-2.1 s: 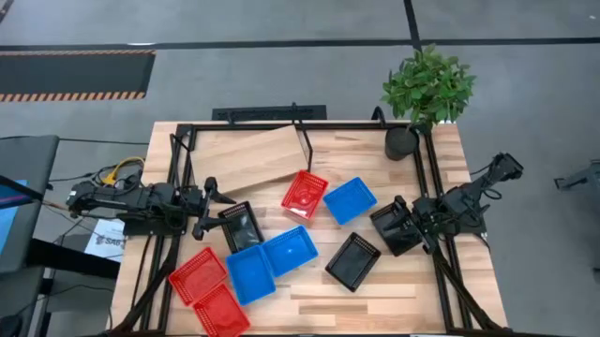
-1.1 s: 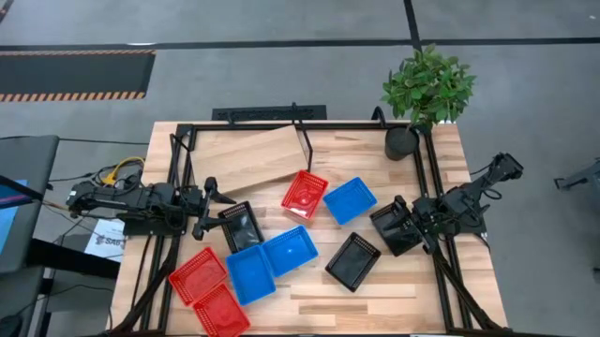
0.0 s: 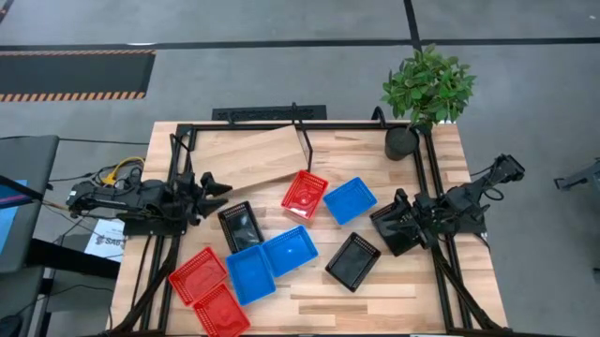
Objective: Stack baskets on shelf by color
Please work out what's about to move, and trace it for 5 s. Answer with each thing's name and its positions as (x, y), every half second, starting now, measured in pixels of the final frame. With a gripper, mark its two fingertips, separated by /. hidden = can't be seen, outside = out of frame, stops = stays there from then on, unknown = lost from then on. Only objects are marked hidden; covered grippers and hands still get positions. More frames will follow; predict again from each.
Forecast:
red plastic basket: (198, 275) (198, 275) (198, 275) (198, 275) (198, 275) (198, 275) (198, 275) (198, 273) (197, 266) (206, 243) (238, 182)
robot's left gripper: (233, 188)/(229, 199) (222, 176)/(212, 183) (236, 229)/(238, 241) (204, 245)/(212, 259) (194, 243)/(204, 255) (188, 246)/(200, 257) (187, 254)/(198, 265) (193, 255)/(194, 257) (189, 255)/(189, 255) (196, 239)/(196, 239) (224, 174)/(224, 174)

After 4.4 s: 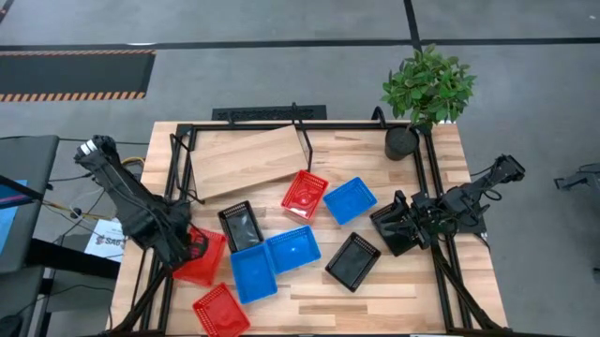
red plastic basket: (199, 256) (236, 187) (244, 159) (234, 152) (256, 143) (279, 145) (284, 151) stops
robot's left gripper: (188, 246)/(188, 246) (222, 184)/(222, 184) (226, 157)/(226, 157) (207, 153)/(208, 153) (242, 138)/(242, 138) (266, 146)/(266, 146) (267, 148)/(269, 148) (265, 144)/(273, 143) (261, 155)/(269, 160) (275, 181)/(283, 187) (280, 190)/(288, 196)

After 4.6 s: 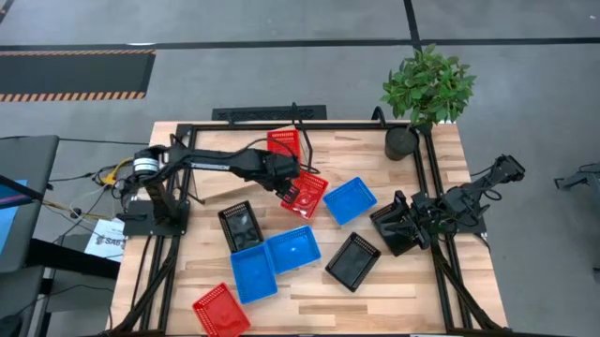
red plastic basket: (305, 194) (306, 194) (308, 194) (309, 194) (307, 194) (312, 199) (316, 188) (287, 128) (279, 131) (285, 144) (286, 145)
robot's left gripper: (277, 183)/(284, 189) (281, 189)/(289, 195) (284, 192)/(292, 197) (287, 193)/(295, 198) (291, 196)/(292, 197) (297, 198)/(297, 198) (299, 185)/(299, 185) (269, 134)/(269, 134) (263, 139)/(263, 139) (271, 148)/(271, 148) (271, 150)/(272, 150)

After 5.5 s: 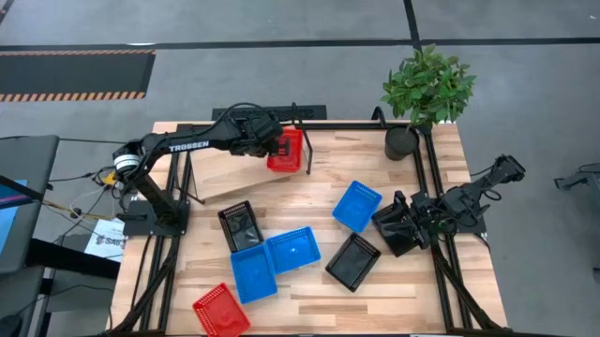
robot's left gripper: (268, 149)/(275, 149) (273, 144)/(277, 145) (273, 142)/(273, 142) (267, 145)/(267, 145) (252, 174)/(252, 174) (232, 241)/(237, 249) (207, 273)/(216, 284) (197, 283)/(205, 295) (199, 287)/(209, 303) (198, 284)/(205, 294) (204, 292)/(204, 292)

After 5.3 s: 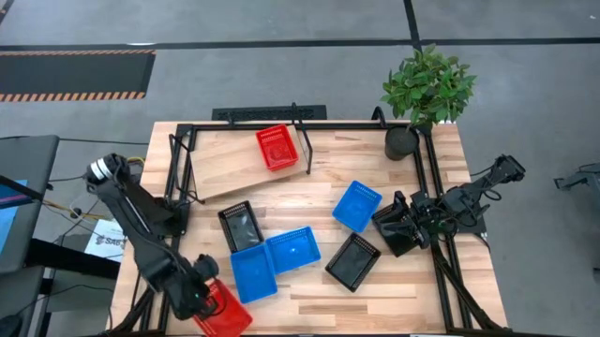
red plastic basket: (220, 313) (255, 225) (273, 137) (268, 121) (268, 124) (270, 128) (272, 132) (272, 134) stops
robot's left gripper: (207, 297)/(207, 297) (242, 210)/(242, 210) (257, 116)/(257, 116) (256, 105)/(256, 105) (260, 112)/(260, 112) (264, 116)/(264, 116) (263, 119)/(263, 119) stops

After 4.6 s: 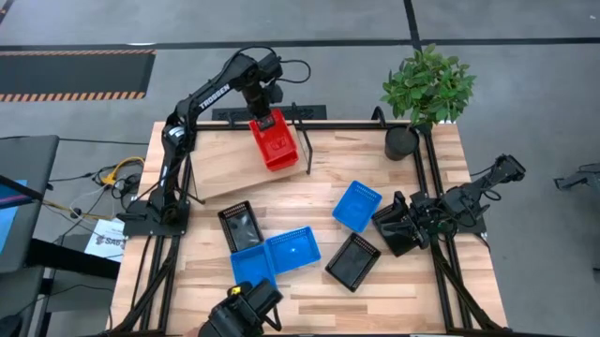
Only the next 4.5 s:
red plastic basket: (273, 136) (272, 137) (272, 139) (271, 139) (269, 138) (269, 139) (271, 150) (272, 152) stops
robot's left gripper: (264, 122)/(264, 122) (262, 124)/(262, 124) (264, 122)/(266, 126) (262, 107)/(265, 115) (273, 114)/(273, 114) (266, 116)/(266, 116) (272, 108)/(272, 108) (267, 119)/(267, 119) (262, 123)/(262, 123) (259, 123)/(259, 123)

